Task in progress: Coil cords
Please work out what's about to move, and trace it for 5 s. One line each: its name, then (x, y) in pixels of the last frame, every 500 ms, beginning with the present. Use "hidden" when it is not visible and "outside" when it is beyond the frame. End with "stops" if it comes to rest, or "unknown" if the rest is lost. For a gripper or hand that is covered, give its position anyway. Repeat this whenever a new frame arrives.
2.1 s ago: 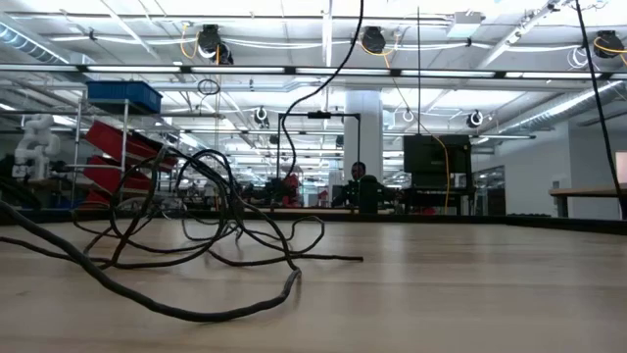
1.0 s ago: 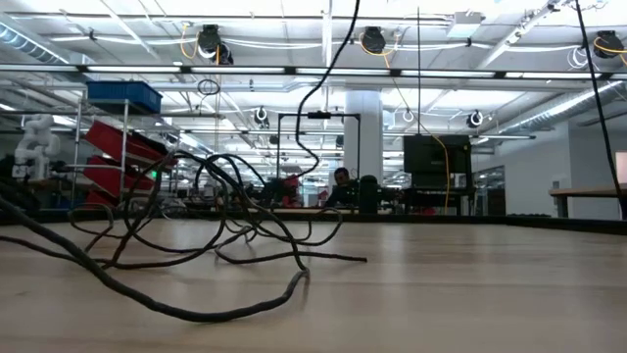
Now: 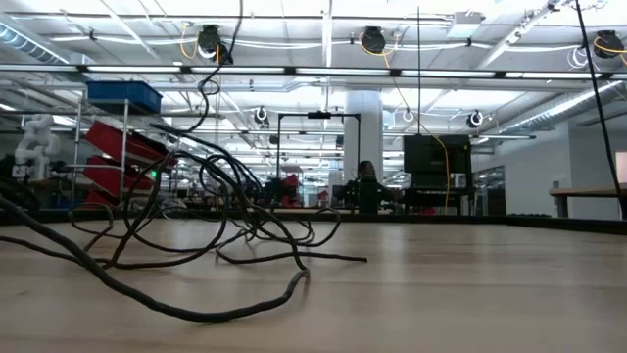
long black cord: (183, 213) (182, 214) (180, 215) (176, 219) (178, 218) (180, 218) (183, 216) (187, 215) (193, 213) (200, 211) (192, 215)

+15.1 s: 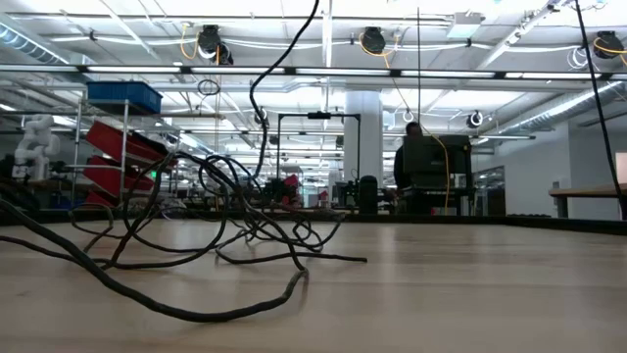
long black cord: (195, 216) (190, 215) (182, 210) (180, 209) (179, 209) (178, 207) (180, 206) (182, 207) (187, 207) (184, 210) (181, 213)

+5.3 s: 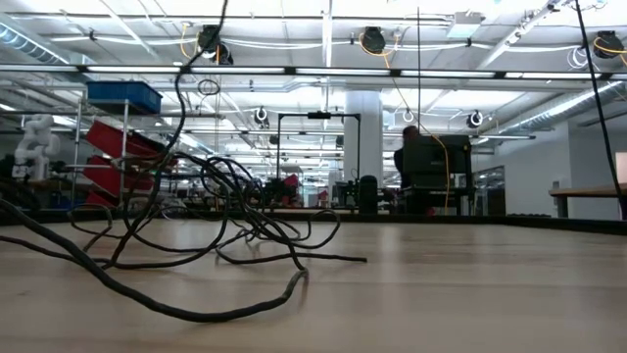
long black cord: (179, 215) (187, 214) (191, 216) (204, 212) (203, 212) (206, 212) (203, 212) (203, 212) (199, 213) (192, 210) (186, 210)

